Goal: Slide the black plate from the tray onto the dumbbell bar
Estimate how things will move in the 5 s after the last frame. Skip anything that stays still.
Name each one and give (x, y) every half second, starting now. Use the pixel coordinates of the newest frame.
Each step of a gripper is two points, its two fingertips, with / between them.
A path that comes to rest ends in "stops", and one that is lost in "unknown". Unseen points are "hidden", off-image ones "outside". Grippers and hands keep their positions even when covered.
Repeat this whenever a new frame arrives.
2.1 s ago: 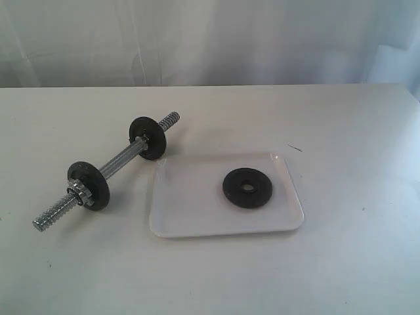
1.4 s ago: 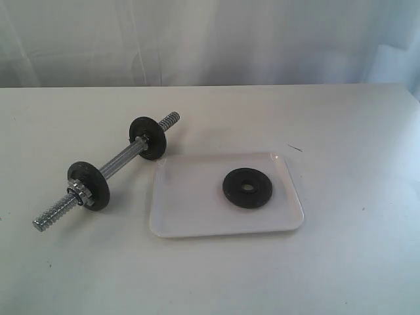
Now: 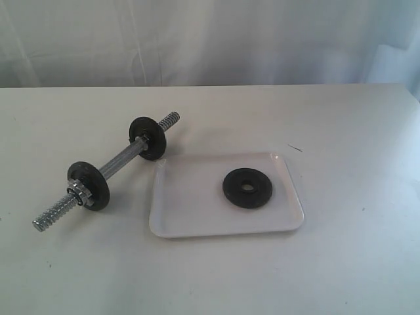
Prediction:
robot's left gripper: outside outside outside (15, 100)/(42, 94) (78, 109)/(107, 105) (103, 134)/(129, 136) (122, 161)/(144, 160) (136, 167)/(154, 169) (134, 166)/(154, 170) (129, 166)/(149, 171) (131, 159)/(149, 164)
robot's right gripper: outside outside outside outside (406, 84)/outside stops

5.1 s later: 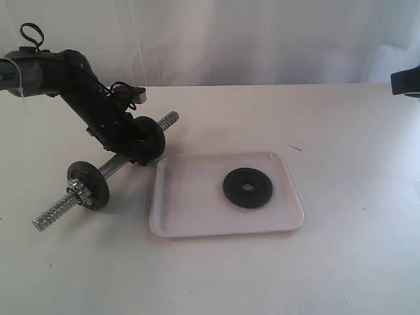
chrome dumbbell bar with black plates: (111, 167) (107, 163) (102, 161) (94, 165) (90, 167) stops
robot's left gripper: (134, 160)/(147, 164) (137, 160)/(147, 165) (135, 157)/(142, 165) (129, 162)/(135, 171) (125, 165)/(130, 173) (126, 159)/(131, 168) (124, 156)/(128, 165) stops
robot's right gripper: (405, 85)/outside (405, 85)/outside (405, 85)/outside (405, 85)/outside (399, 92)/outside (396, 88)/outside (342, 114)/(382, 107) (292, 132)/(339, 125) (245, 157)/(286, 145) (228, 174)/(268, 157) (228, 189)/(272, 171)

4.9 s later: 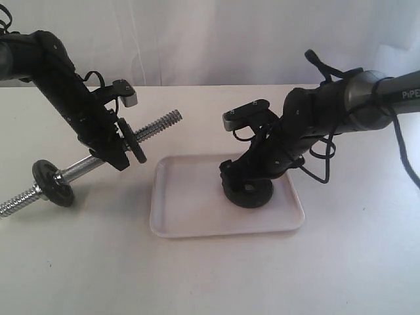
black weight plate: (247, 188) (247, 188) (247, 188) (247, 188) (247, 188) (247, 188) (250, 186) (247, 168) (233, 130) (220, 114) (209, 110)
robot's right gripper: (227, 186)/(271, 168) (224, 189)/(268, 171) (224, 194)/(267, 175) (224, 195)/(267, 176) (225, 200)/(268, 180) (228, 201)/(267, 183) (228, 199)/(269, 183) (227, 169)/(265, 167) (218, 122)/(244, 136) (210, 105)/(226, 121) (200, 94)/(215, 119)

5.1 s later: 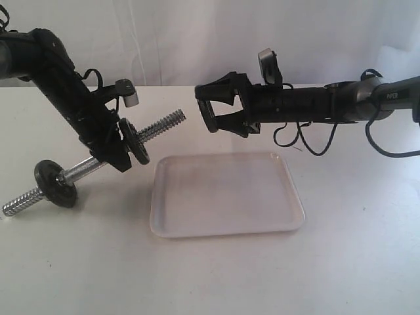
black weight plate: (207, 110) (201, 112) (195, 114) (188, 119) (190, 121) (190, 123) (190, 128) (181, 132) (165, 137) (156, 141) (154, 142)
robot's left gripper: (126, 159)/(128, 168) (126, 161)/(127, 171) (126, 164)/(126, 173) (127, 169)/(127, 178) (128, 167)/(128, 177) (128, 166)/(129, 176) (129, 169)/(130, 178) (133, 165)/(135, 174) stops
robot's right gripper: (198, 94)/(213, 121) (192, 97)/(207, 128) (186, 97)/(203, 128) (177, 103)/(196, 133) (177, 105)/(197, 136) (176, 105)/(196, 136) (177, 112)/(197, 143) (171, 111)/(189, 144) (150, 117)/(170, 152) (139, 122)/(161, 156) (139, 123)/(161, 157)

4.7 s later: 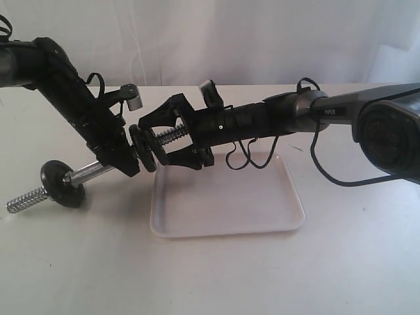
black weight plate: (154, 142) (154, 142) (149, 137) (147, 135) (147, 135) (146, 136) (148, 148) (166, 171) (170, 172) (170, 177) (169, 180)
chrome dumbbell bar with black plates: (99, 167) (99, 167) (97, 165) (96, 165) (96, 164) (95, 164) (95, 171) (100, 181) stops
robot's left gripper: (134, 165)/(135, 174) (134, 165)/(135, 174) (131, 157)/(132, 167) (130, 155)/(131, 165) (131, 152)/(132, 162) (129, 153)/(131, 163) (127, 155)/(129, 165) (139, 188)/(138, 196) (139, 188)/(138, 196) (139, 188)/(137, 197) (136, 195)/(131, 205)
robot's right gripper: (139, 122)/(161, 156) (139, 123)/(161, 157) (136, 121)/(158, 156) (135, 117)/(157, 153) (136, 125)/(158, 162) (147, 135)/(172, 169) (183, 115)/(208, 145) (236, 127)/(245, 136) (237, 128)/(246, 137) (246, 141)/(256, 148) (246, 141)/(256, 147)

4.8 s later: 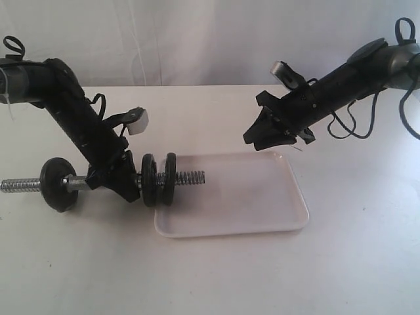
black weight plate: (169, 179) (169, 181) (169, 183) (169, 183) (169, 181) (170, 174) (171, 167) (171, 162) (171, 157) stops
chrome dumbbell bar with black plates: (102, 182) (102, 183) (102, 184) (102, 184) (102, 183) (104, 177) (106, 170) (108, 164) (109, 159) (110, 156) (110, 156)
robot's left gripper: (137, 191)/(133, 201) (136, 194)/(131, 205) (136, 194)/(131, 205) (134, 146)/(129, 160) (133, 126)/(129, 141) (127, 118)/(130, 131) (98, 116)/(100, 117) (70, 123)/(72, 124) (26, 130)/(29, 130) (10, 136)/(13, 137) outside
robot's right gripper: (246, 141)/(256, 148) (246, 139)/(257, 145) (247, 139)/(257, 145) (247, 139)/(257, 145) (247, 139)/(257, 145) (247, 137)/(258, 142) (257, 138)/(257, 139) (282, 131)/(282, 131) (303, 143)/(304, 143) (317, 140)/(317, 140) (334, 143)/(334, 143)

